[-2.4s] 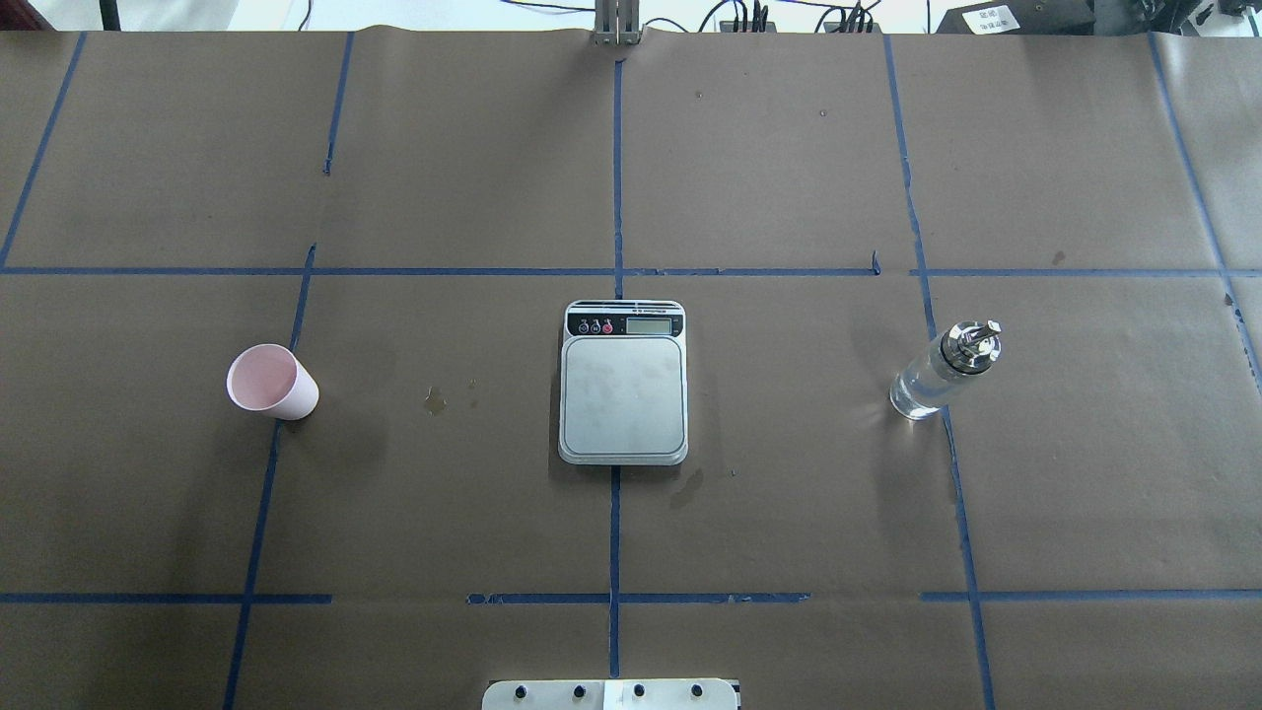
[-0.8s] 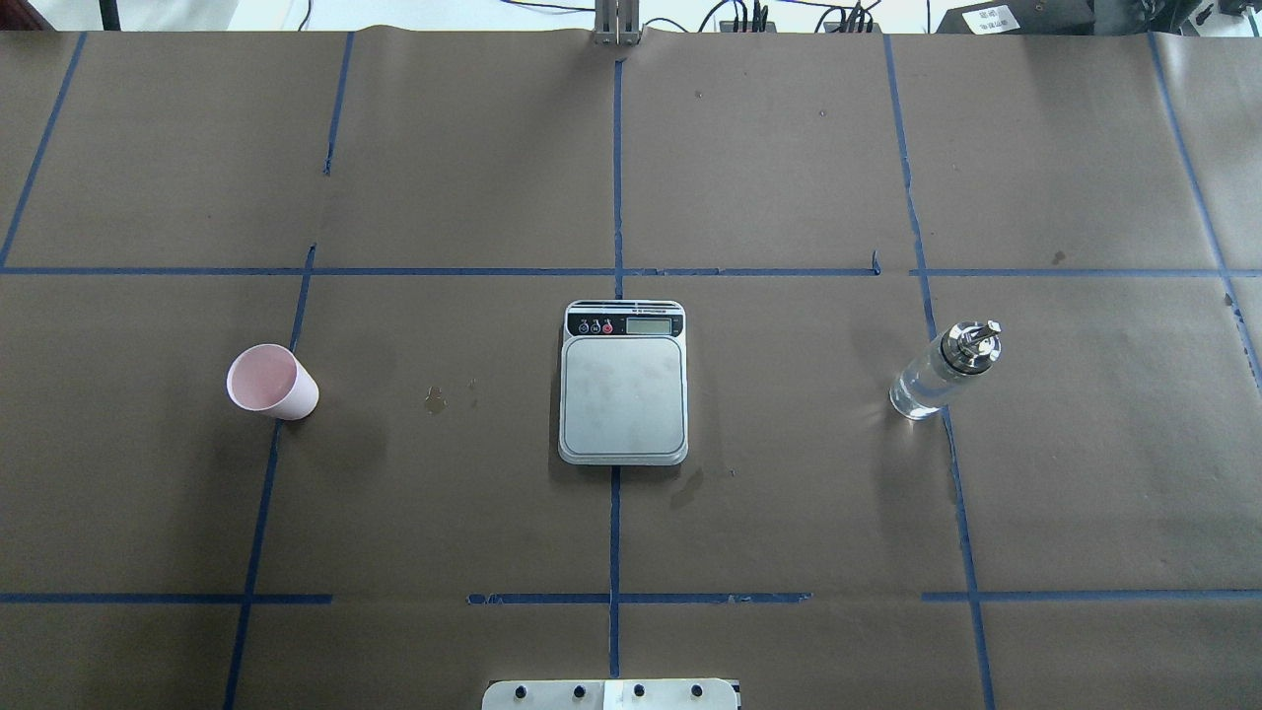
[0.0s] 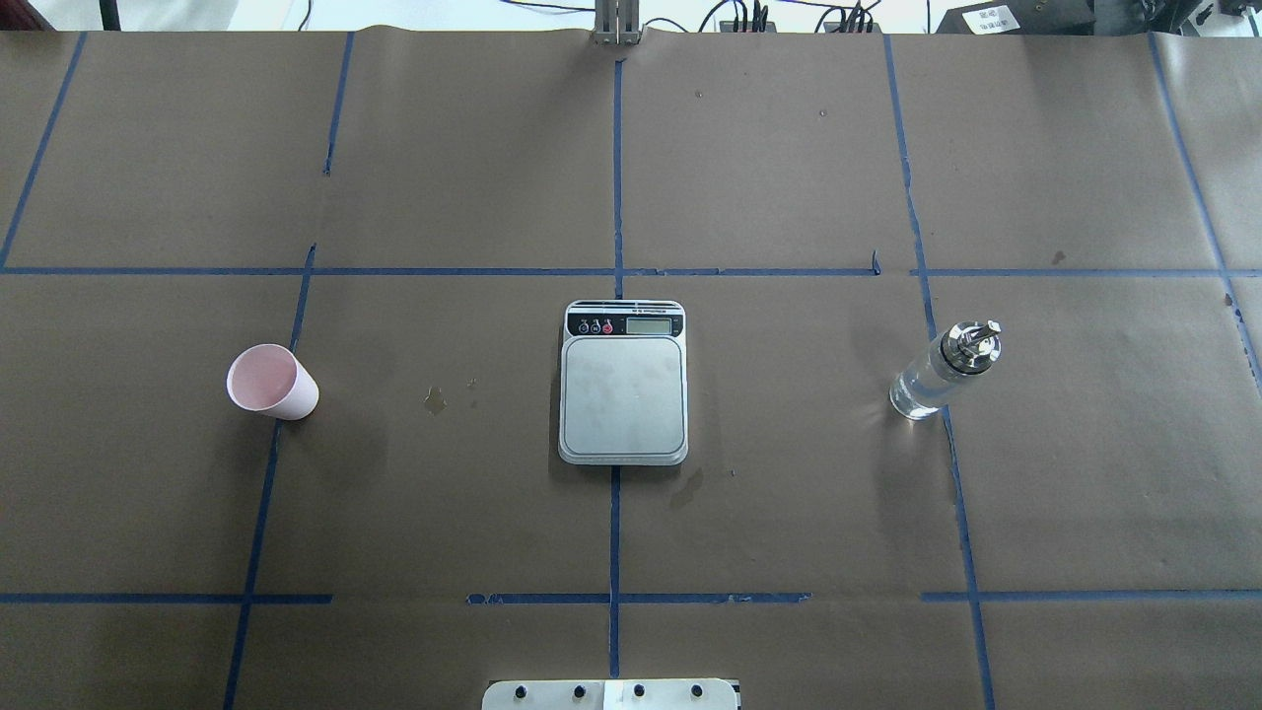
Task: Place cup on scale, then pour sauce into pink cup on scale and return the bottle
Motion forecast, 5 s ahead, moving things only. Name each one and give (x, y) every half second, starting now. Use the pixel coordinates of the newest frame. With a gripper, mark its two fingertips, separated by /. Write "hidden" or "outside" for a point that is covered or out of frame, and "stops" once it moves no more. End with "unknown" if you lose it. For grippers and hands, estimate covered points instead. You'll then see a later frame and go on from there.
pink plastic cup: (272, 383) (272, 383) (272, 383) (272, 383) (272, 383) (272, 382) (285, 372) (367, 323) (498, 291) (587, 311) (609, 353)
robot's left gripper: outside (40, 220)/(103, 233) (156, 295)/(204, 296) (179, 300)/(219, 300) (209, 330)/(249, 331) (228, 362)/(266, 365) (247, 364)/(249, 364) (310, 328)/(312, 328) (470, 268)/(472, 268) (563, 315)/(565, 315) (577, 346)/(580, 346)
robot's right gripper: outside outside (1250, 169)/outside (1250, 172)/outside (1252, 174)/outside (1253, 178)/outside stops

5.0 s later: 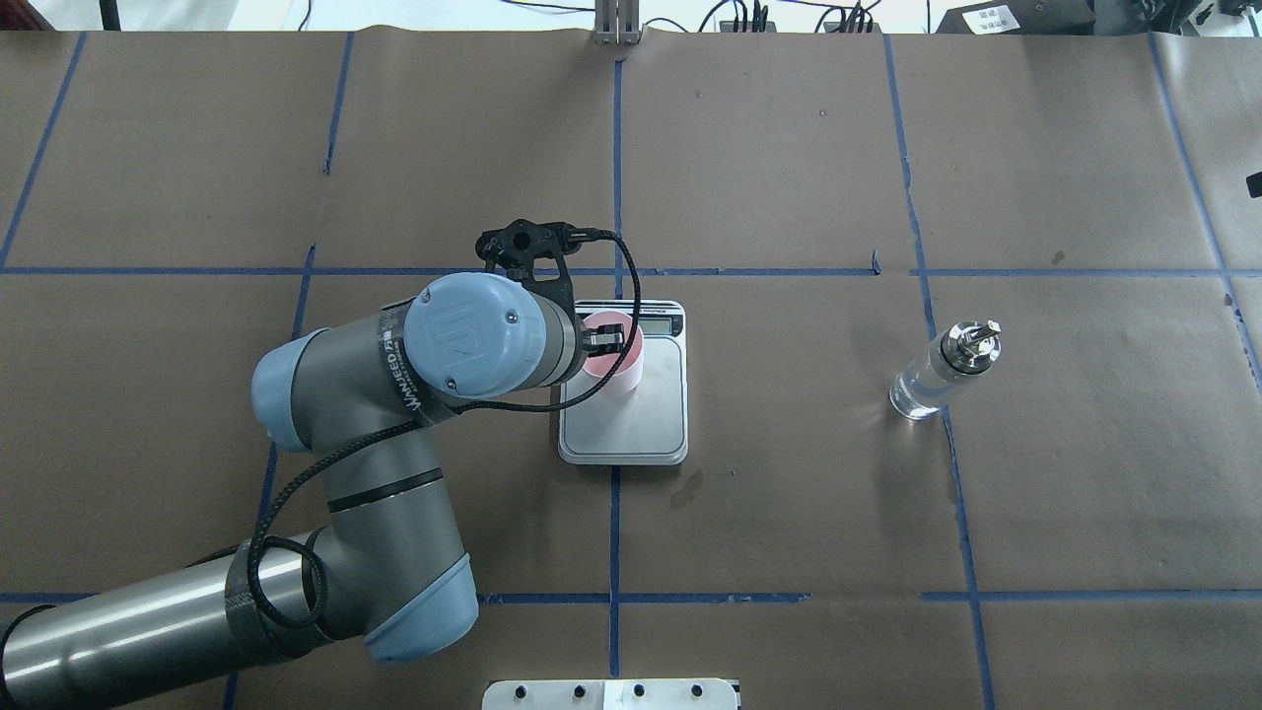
robot's left gripper: (577, 346)/(579, 345) (563, 348)/(606, 344) (473, 300)/(553, 307) (242, 162)/(320, 196) outside outside outside stops
robot's right gripper: (1256, 185)/outside (1257, 185)/outside (1231, 174)/outside (1123, 192)/(1201, 196) (1027, 238)/(1109, 248) (961, 336)/(1049, 339) (927, 402)/(1013, 398) (916, 403)/(991, 396) (909, 403)/(983, 394) (901, 400)/(975, 391) (899, 392)/(973, 382)

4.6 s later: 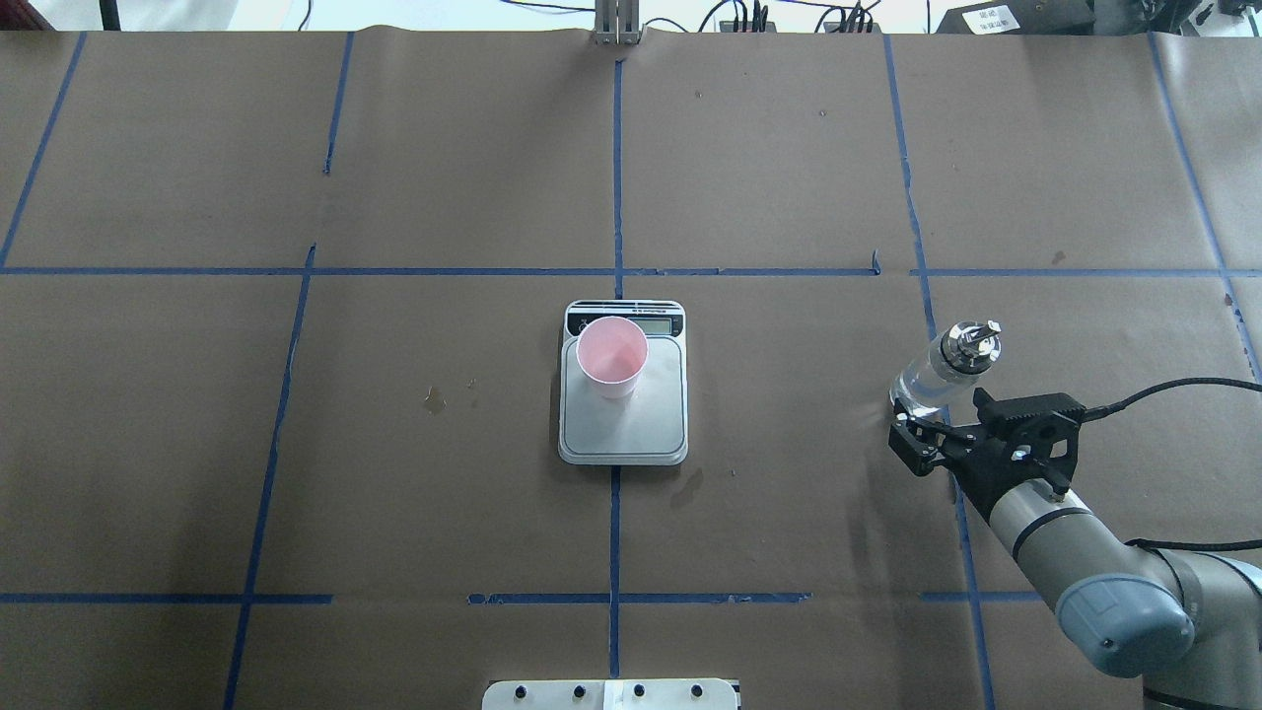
clear glass bottle with metal spout: (944, 371) (944, 371) (944, 371) (944, 371) (944, 371) (946, 368) (946, 362) (934, 344) (918, 321) (901, 304) (842, 282)
robot's right gripper: (900, 399)/(973, 390) (899, 390)/(973, 381) (898, 375)/(972, 367) (902, 367)/(977, 359) (904, 364)/(979, 356) (909, 359)/(973, 351) (915, 349)/(969, 344) (901, 335)/(957, 323) (876, 307)/(934, 295) (874, 297)/(932, 276) (814, 280)/(868, 250)

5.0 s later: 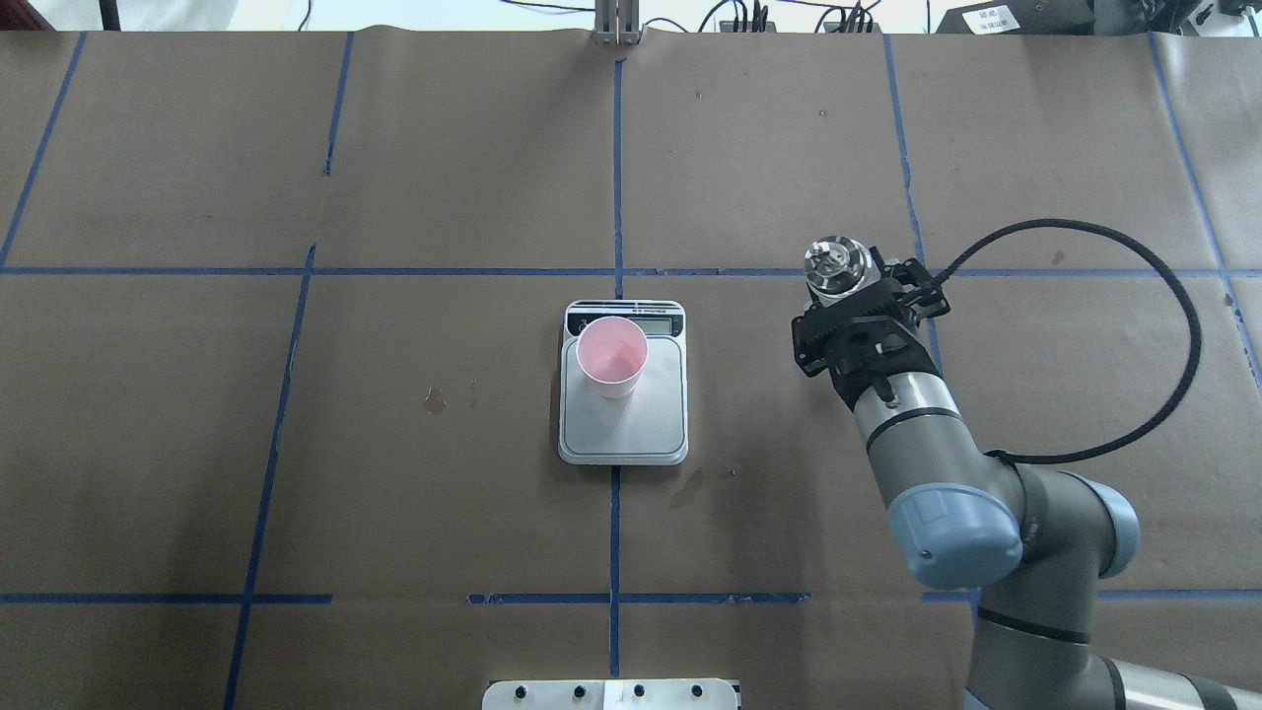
clear glass bottle with metal spout: (844, 282) (787, 273) (770, 281) (761, 286) (761, 276) (763, 267) stops
robot's right gripper: (816, 280)/(871, 251) (762, 271)/(805, 239) (751, 291)/(785, 258) (742, 287)/(764, 253) (746, 277)/(757, 245) (752, 269)/(754, 237) stops

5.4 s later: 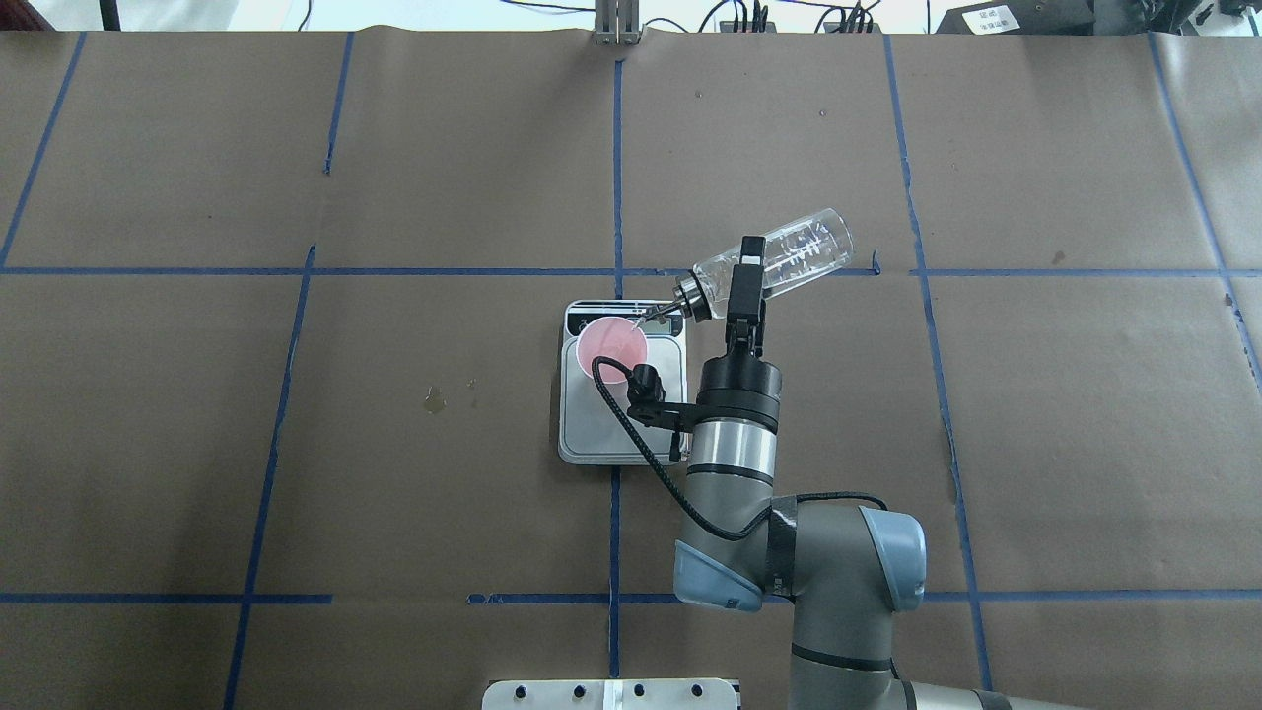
clear glass bottle with metal spout: (765, 262) (757, 276) (736, 295) (723, 306) (748, 306) (818, 310) (886, 322) (941, 336) (941, 340) stops
robot's right gripper: (755, 266)/(755, 236) (746, 282)/(765, 251) (710, 299)/(751, 268) (690, 295)/(745, 268) (714, 299)/(772, 278) (789, 302)/(847, 288) (868, 316)/(925, 312) (908, 325)/(965, 324) (908, 332)/(964, 331) stops

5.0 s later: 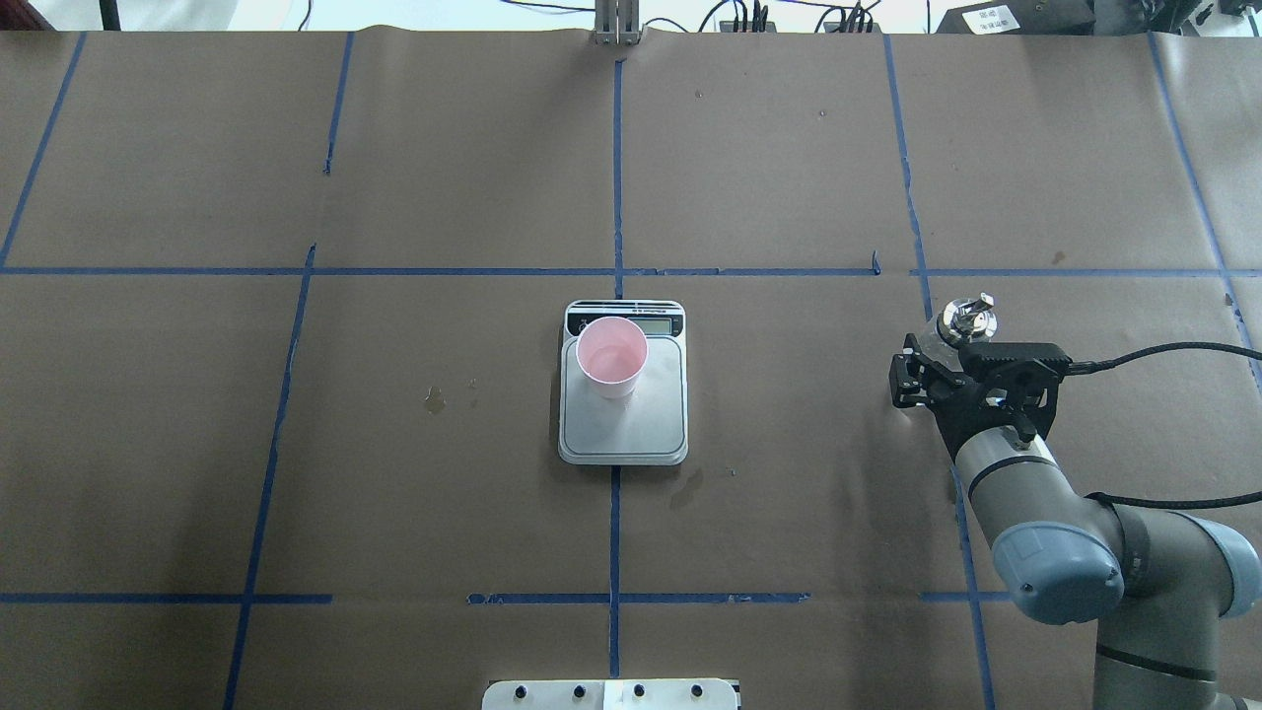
robot's right gripper: (912, 336)/(967, 337) (912, 336)/(967, 337) (912, 336)/(968, 337) (911, 337)/(970, 337) (903, 340)/(982, 341) (903, 341)/(982, 341) (900, 351)/(979, 351) (902, 382)/(980, 379) (892, 415)/(971, 408) (927, 437)/(1007, 423) (1017, 380)/(1096, 355)

